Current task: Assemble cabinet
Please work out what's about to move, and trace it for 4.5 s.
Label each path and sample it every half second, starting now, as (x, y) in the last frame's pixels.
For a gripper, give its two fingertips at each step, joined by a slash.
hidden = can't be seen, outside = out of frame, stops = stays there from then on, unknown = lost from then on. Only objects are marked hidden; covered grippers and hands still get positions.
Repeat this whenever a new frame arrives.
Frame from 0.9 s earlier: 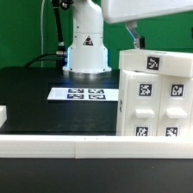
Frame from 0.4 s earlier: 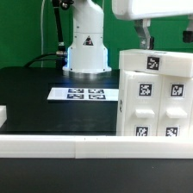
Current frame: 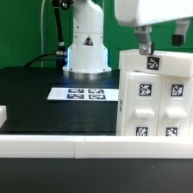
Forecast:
white cabinet body with doors: (158, 106) (158, 106) (157, 106) (155, 106) (153, 106) (155, 106) (156, 106) (158, 106) stops
gripper: (150, 53)/(176, 46) (147, 62)/(168, 53) (147, 60)/(164, 54) (144, 59)/(168, 55) (139, 59)/(173, 56) (143, 58)/(177, 56) (146, 57)/(176, 57) (155, 58)/(173, 58) (162, 57)/(169, 58) (170, 54)/(184, 54)

